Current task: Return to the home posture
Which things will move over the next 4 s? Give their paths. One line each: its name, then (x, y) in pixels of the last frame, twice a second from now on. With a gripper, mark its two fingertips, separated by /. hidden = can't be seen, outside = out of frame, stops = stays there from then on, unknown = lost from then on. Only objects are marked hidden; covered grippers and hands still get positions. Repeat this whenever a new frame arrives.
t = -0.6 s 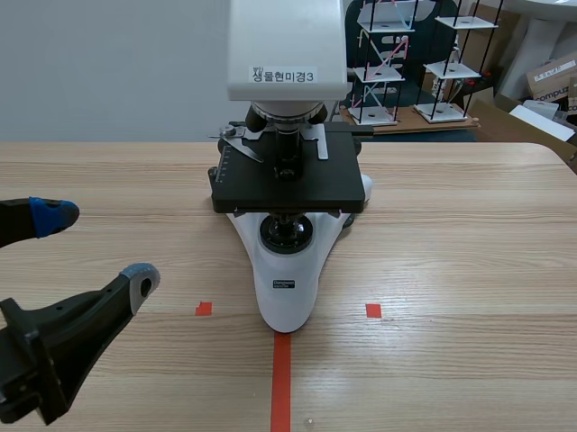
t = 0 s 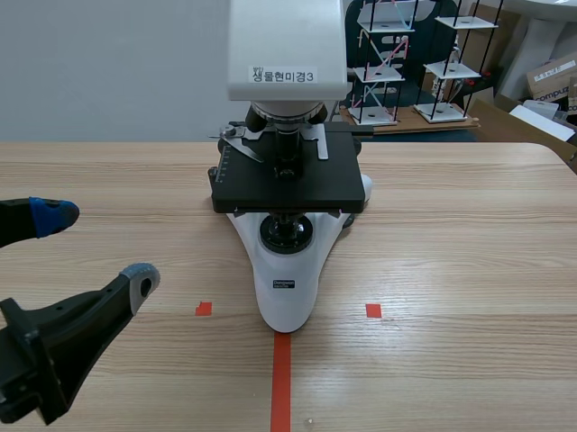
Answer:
right gripper: outside outside (486, 19)/(572, 0) (517, 102)/(575, 72) (518, 208)/(575, 169) (491, 262)/(574, 219) (481, 275)/(572, 231) stops

